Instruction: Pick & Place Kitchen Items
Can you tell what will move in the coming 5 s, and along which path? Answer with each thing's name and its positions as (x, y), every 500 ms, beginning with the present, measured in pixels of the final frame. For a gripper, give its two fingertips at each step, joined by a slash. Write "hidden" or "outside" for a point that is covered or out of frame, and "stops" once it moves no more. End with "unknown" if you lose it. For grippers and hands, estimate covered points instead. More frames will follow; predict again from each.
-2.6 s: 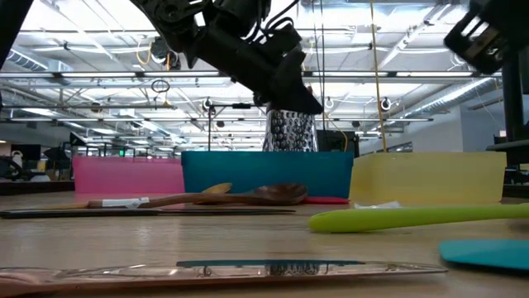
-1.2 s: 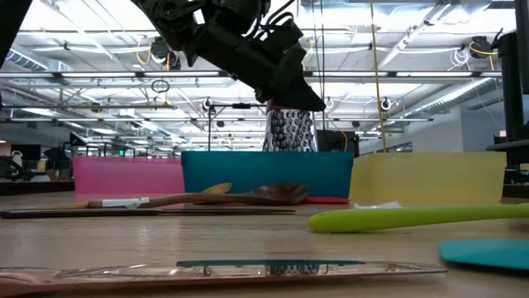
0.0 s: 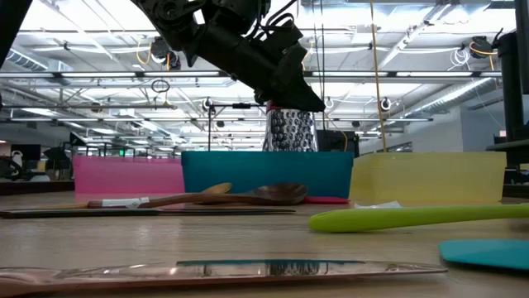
teal silicone spatula: (517, 255) (520, 247) (523, 240) (524, 239) (523, 243) (521, 247) (516, 252) (510, 256) (503, 258) (496, 260) (489, 264)
robot's left gripper: (318, 106)/(322, 105) (318, 106)/(322, 105) (318, 106)/(322, 105) (331, 97)/(333, 94) (348, 38)/(342, 6) (342, 87)/(350, 36) (395, 132)/(416, 49) (414, 166)/(444, 74) (465, 241)/outside (481, 254)/outside (463, 232)/(468, 226)

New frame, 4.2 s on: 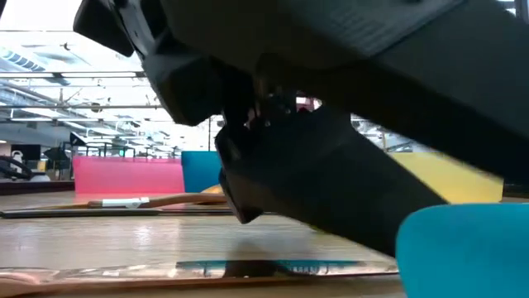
teal silicone spatula: (500, 258) (493, 262) (478, 256) (431, 210) (385, 164) (336, 122) (281, 97) (269, 120) (248, 160) hidden hidden
robot's left gripper: (468, 249)/outside (462, 251)/(484, 235) (464, 230)/(466, 227) (473, 188)/(476, 183) (349, 107)/(350, 104) (248, 104)/(248, 103) (233, 83)/(233, 83) (234, 106)/(234, 107) (225, 142)/(225, 142) (224, 161)/(224, 162) (226, 159)/(227, 161)
robot's right gripper: outside outside outside outside outside/(524, 33) (452, 39)/(416, 50) (437, 47)/(404, 54) (437, 47)/(405, 55) (438, 47)/(405, 55) (411, 56)/(386, 62) (376, 71)/(361, 74)

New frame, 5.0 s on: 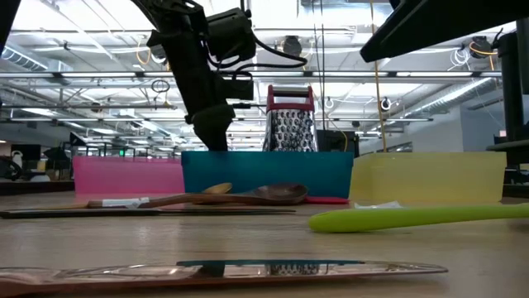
robot's left gripper: (226, 159)/(227, 161) (228, 156)/(231, 158) (233, 93)/(236, 91) (213, 47)/(215, 43) (185, 9)/(185, 4) (151, 60)/(148, 55) (139, 99)/(133, 90) (141, 106)/(134, 96) (145, 106)/(139, 97) (149, 105)/(146, 95) (151, 101)/(147, 91)
robot's right gripper: (376, 71)/(361, 74) (396, 72)/(364, 79) (395, 74)/(364, 80) (393, 72)/(364, 78) (392, 70)/(363, 78) (391, 69)/(362, 77) (391, 70)/(362, 77) (467, 75)/(405, 88) outside outside outside

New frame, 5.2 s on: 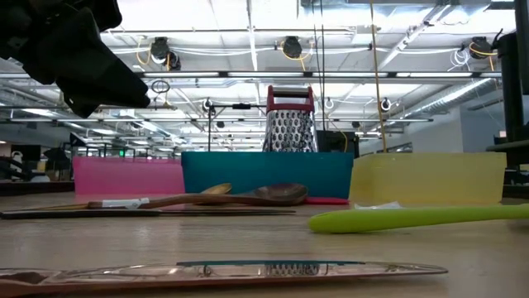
robot's left gripper: (151, 102)/(147, 91) (191, 37)/(188, 20) outside (452, 33)/outside (498, 147)/outside (493, 144)/outside (495, 143)/outside (495, 136)/outside (489, 139)/outside (483, 141)/outside (503, 141)/outside

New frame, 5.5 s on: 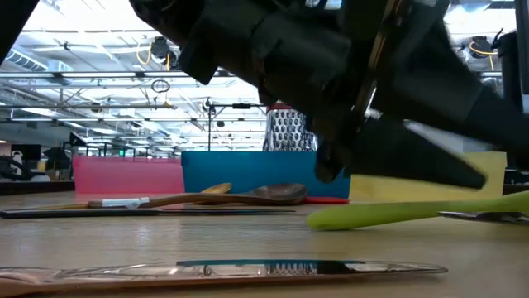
metal fork: (506, 218) (480, 178) (455, 138) hidden hidden hidden hidden hidden hidden hidden hidden
robot's left gripper: (470, 174)/(519, 142) (456, 192)/(499, 160) (382, 120)/(402, 96) (304, 82)/(315, 73) (270, 57)/(274, 54) (308, 16)/(319, 3) outside outside (314, 10)/outside (291, 27)/(305, 18) (259, 19)/(272, 12)
robot's right gripper: outside outside outside/(526, 193) (439, 120)/(435, 119) (405, 98)/(406, 97) (404, 138)/(406, 138) (409, 160)/(413, 159) (403, 153)/(409, 153) (400, 148)/(406, 148) (392, 131)/(397, 132) (394, 108)/(397, 111)

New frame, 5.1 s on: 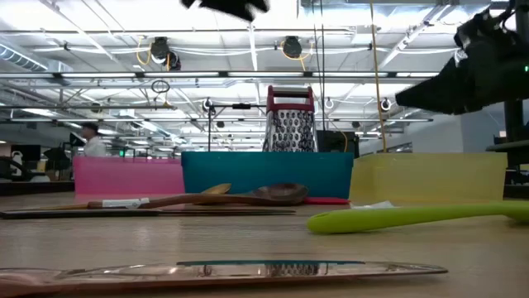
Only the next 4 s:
robot's left gripper: (250, 20)/(262, 13) (212, 45)/(220, 37) (209, 53)/(214, 42) (209, 59)/(214, 52) (215, 63)/(220, 55) (218, 60)/(215, 47) (212, 73)/(209, 61) (212, 70)/(205, 59) (208, 59)/(196, 46)
robot's right gripper: (393, 102)/(395, 106) (394, 74)/(390, 84) (380, 50)/(374, 63) (366, 53)/(359, 69) (368, 62)/(356, 79) (402, 50)/(380, 71) (405, 54)/(382, 73) (398, 68)/(377, 84) (392, 43)/(372, 64)

